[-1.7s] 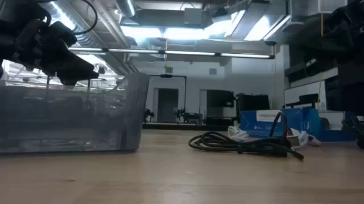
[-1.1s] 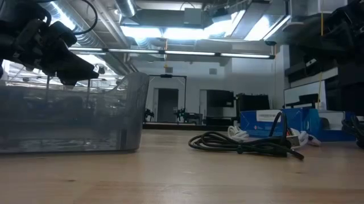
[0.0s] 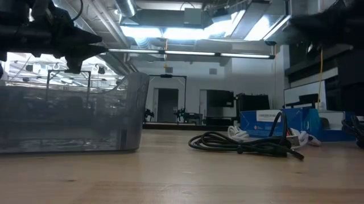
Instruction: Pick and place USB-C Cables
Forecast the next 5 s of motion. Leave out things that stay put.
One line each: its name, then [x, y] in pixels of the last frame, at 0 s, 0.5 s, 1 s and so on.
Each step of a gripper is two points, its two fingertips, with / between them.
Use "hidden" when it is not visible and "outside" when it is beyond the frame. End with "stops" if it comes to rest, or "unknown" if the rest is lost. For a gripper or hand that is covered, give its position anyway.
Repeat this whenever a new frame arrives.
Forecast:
robot's left gripper: [106, 48]/[103, 40] [106, 34]/[103, 25] [107, 41]/[104, 33] [107, 44]/[106, 37] [107, 45]/[106, 37] [107, 45]/[106, 38] [107, 46]/[106, 39] stops
robot's right gripper: [295, 12]/[295, 12] outside [295, 54]/[295, 54] [270, 81]/[270, 81] [231, 65]/[231, 65] [239, 107]/[239, 107] [221, 102]/[221, 102] [225, 100]/[220, 101] [235, 117]/[222, 111] [241, 132]/[226, 125] [230, 139]/[223, 135]

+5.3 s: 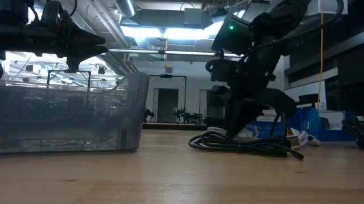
white USB cable with black tie: [233, 134] [161, 45] [117, 53] [85, 112] [60, 137] stops
thin black coiled cable: [246, 143] [246, 143] [246, 143] [246, 143] [246, 143] [246, 143] [248, 142] [219, 116] [136, 50] [81, 70] [57, 138]
robot's left gripper: [107, 49]/[106, 42] [107, 48]/[106, 41] [107, 49]/[107, 42] [107, 49]/[107, 43] [106, 56]/[106, 48] [105, 60]/[104, 52] stops
robot's right gripper: [223, 134]/[223, 134] [157, 46]/[157, 46] [84, 30]/[84, 30] [97, 30]/[101, 42] [215, 45]/[217, 49] [248, 108]/[246, 105] [255, 166]/[251, 162] [225, 119]/[225, 119] [96, 13]/[97, 14] [88, 16]/[102, 30] [213, 31]/[220, 35]

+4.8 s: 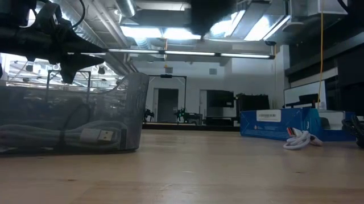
white cable with red-tipped plugs: [302, 139] [302, 139] [302, 139] [302, 139] [304, 140] [289, 138] [236, 91] [151, 24] [107, 40] [84, 78] [61, 115]
robot's left gripper: [104, 60]/[103, 52] [104, 61]/[103, 52] [104, 63]/[103, 55] [104, 63]/[103, 55] [104, 64]/[103, 55] [103, 66]/[103, 58] [103, 66]/[103, 58] [103, 66]/[103, 58] [103, 66]/[103, 58] [103, 66]/[103, 58] [100, 85]/[103, 81]
robot's right gripper: [195, 38]/[203, 41] [246, 33]/[251, 36] [306, 78]/[311, 81] [322, 118]/[321, 119] [306, 136]/[298, 132] [292, 153]/[284, 148] [226, 99]/[226, 99] [123, 9]/[124, 11] outside/[105, 11] [125, 33]/[134, 39] [220, 80]/[226, 74]

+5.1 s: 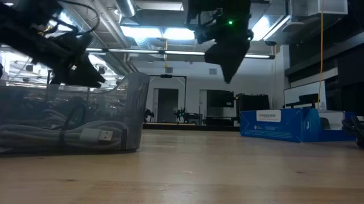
tightly bundled black cable: hidden hidden hidden [210, 131] [210, 131] [210, 131] [211, 131] [211, 131] [172, 92] [115, 19] [91, 37]
robot's left gripper: [102, 84]/[105, 81] [87, 94]/[88, 94] [106, 130]/[106, 130] [125, 93]/[125, 93] [100, 67]/[100, 67] [104, 71]/[104, 71] [99, 63]/[99, 63] [99, 66]/[99, 66] stops
robot's right gripper: [227, 80]/[233, 73] [234, 81]/[239, 74] [235, 80]/[239, 75] [241, 80]/[244, 74] [230, 88]/[231, 85] [207, 102]/[208, 101] [207, 125]/[208, 123] [216, 142]/[218, 141] [167, 94]/[169, 94] [105, 17]/[106, 21] [84, 38]/[88, 44]

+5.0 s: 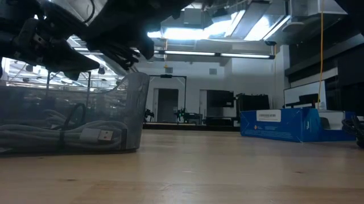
tightly bundled black cable: [91, 37] [51, 117] [51, 120] [51, 120] [51, 120] [51, 120] [51, 120] [51, 120] [51, 120] [53, 121] [55, 122]
thick black cable with large plugs: [357, 131] [357, 131] [357, 131] [357, 131] [355, 130] [349, 125] [342, 119] [236, 82] [130, 44] [104, 73] [78, 103]
robot's right gripper: [84, 38]/[88, 44] [111, 33]/[119, 46] [225, 32]/[230, 35] [325, 42]/[336, 44] outside outside outside outside [98, 10]/[99, 12] [69, 17]/[78, 31] [150, 12]/[153, 28]

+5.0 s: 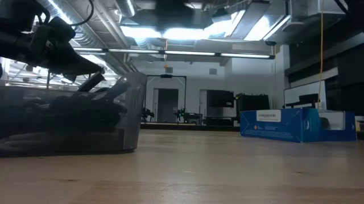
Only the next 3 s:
robot's left gripper: [102, 70]/[102, 70] [102, 68]/[102, 68] [102, 70]/[102, 70] [96, 76]/[96, 76] stops
robot's right gripper: [150, 12]/[153, 28] outside outside/[312, 18] [323, 29]/[304, 38] stops

